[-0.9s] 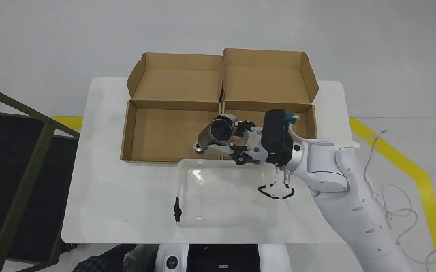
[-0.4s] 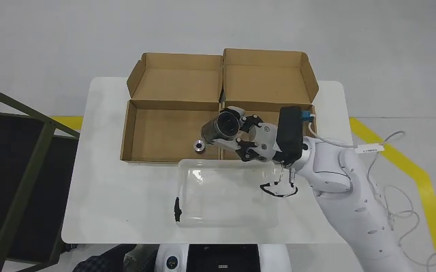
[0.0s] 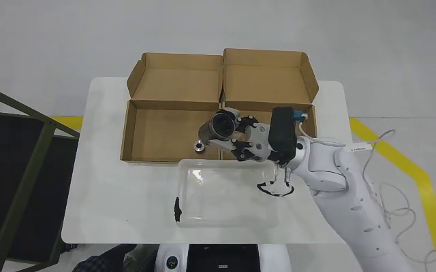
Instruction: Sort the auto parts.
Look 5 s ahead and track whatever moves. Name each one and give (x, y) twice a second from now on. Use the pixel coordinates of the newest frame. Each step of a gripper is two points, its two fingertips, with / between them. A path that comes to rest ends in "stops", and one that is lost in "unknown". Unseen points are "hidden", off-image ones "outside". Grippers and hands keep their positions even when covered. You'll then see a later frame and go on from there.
dark metal cylindrical sleeve: (217, 128) (198, 134) (191, 124) (193, 125) (195, 125) (196, 127) stops
robot's right gripper: (209, 142)/(217, 115) (189, 147)/(197, 124) (183, 135)/(192, 116) (185, 124)/(195, 108) (190, 126)/(199, 111) (190, 133)/(199, 117) (190, 135)/(200, 117) (181, 140)/(202, 102) (186, 136)/(212, 94) (223, 135)/(258, 97) (264, 144)/(305, 117)

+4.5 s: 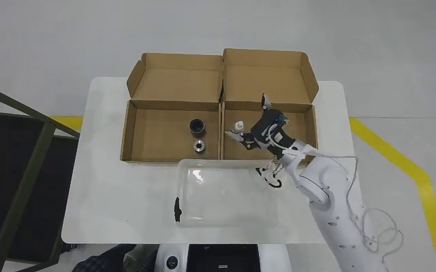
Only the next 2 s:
robot's right gripper: (223, 135)/(258, 97) (264, 144)/(305, 117) (301, 151)/(349, 134) (312, 160)/(360, 145) (312, 160)/(360, 145)

